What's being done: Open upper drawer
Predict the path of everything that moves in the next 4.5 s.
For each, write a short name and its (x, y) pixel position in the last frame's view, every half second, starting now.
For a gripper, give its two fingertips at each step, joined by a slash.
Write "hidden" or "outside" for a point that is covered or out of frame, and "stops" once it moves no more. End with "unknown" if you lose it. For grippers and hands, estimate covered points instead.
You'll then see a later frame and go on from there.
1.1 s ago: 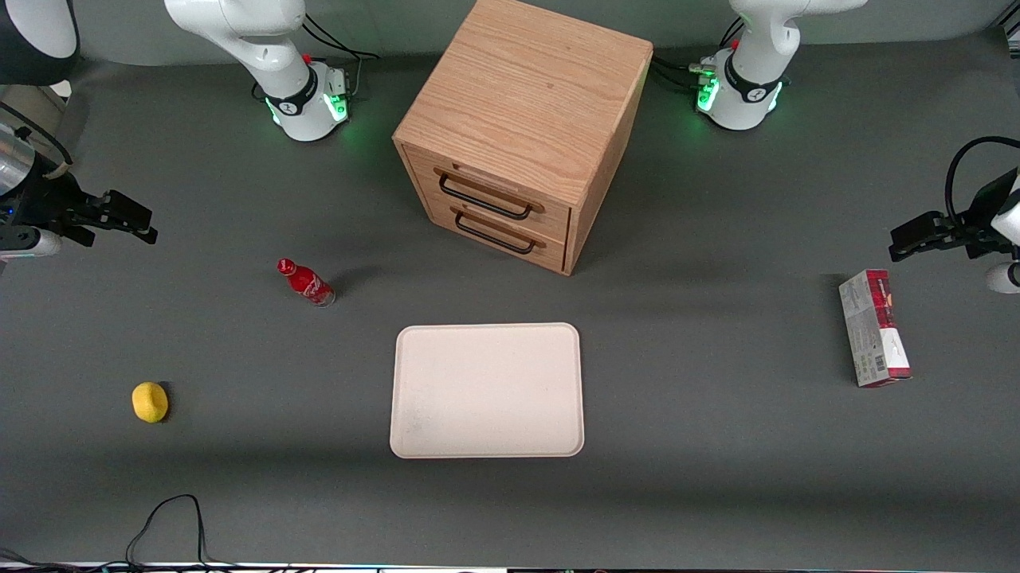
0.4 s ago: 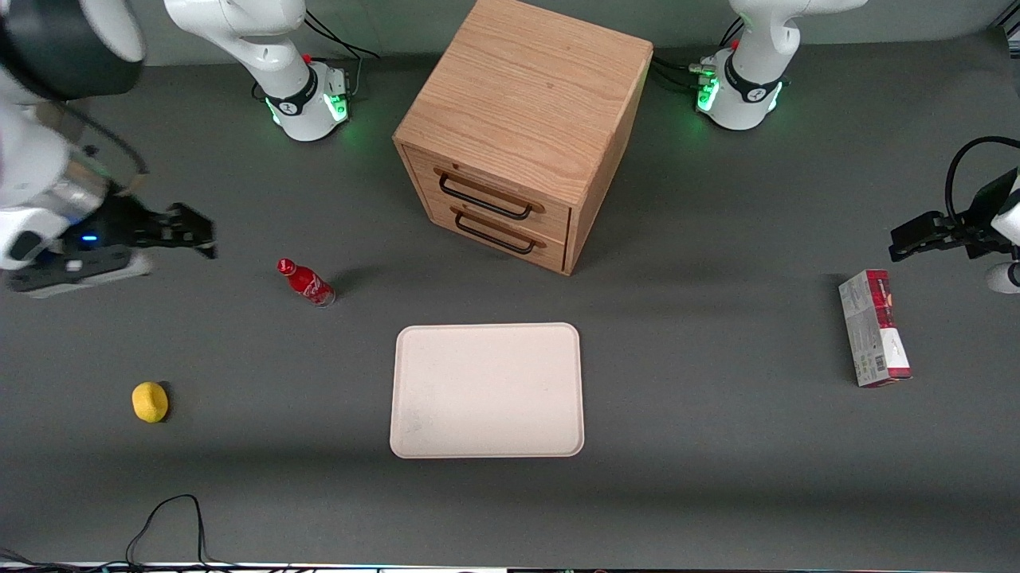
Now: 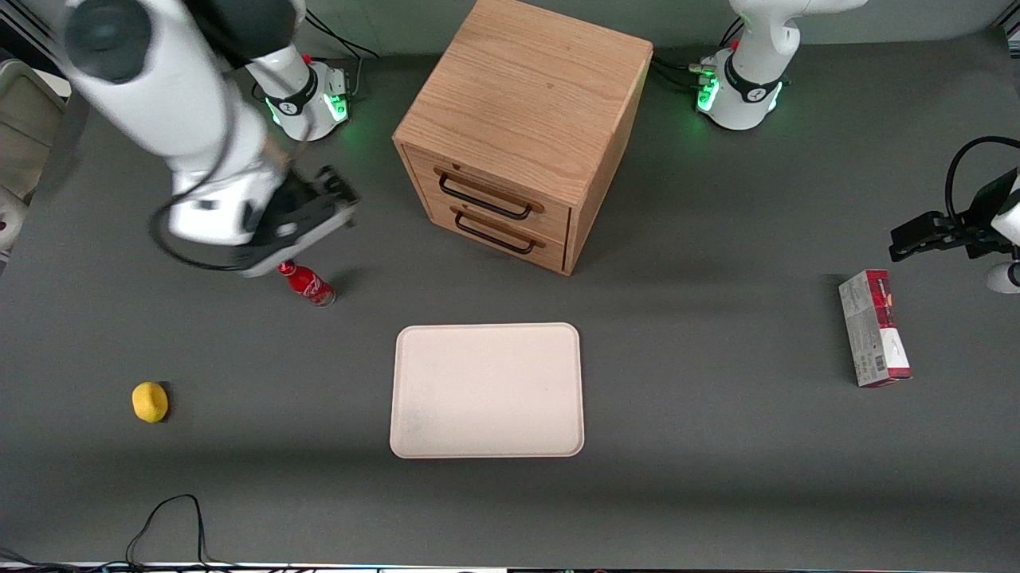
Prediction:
wooden upper drawer with black handle: (515, 137) (515, 137) (515, 137) (515, 137) (500, 168) (477, 214) (467, 233) (460, 248) (454, 258) (454, 258)
gripper: (297, 257)/(351, 222) (426, 222)/(456, 174) (464, 241)/(486, 194) (464, 243)/(485, 198) (451, 271)/(473, 226) (401, 337)/(431, 293) (384, 367)/(416, 325) (345, 378)/(384, 336) (220, 336)/(273, 311) (136, 270)/(192, 265)

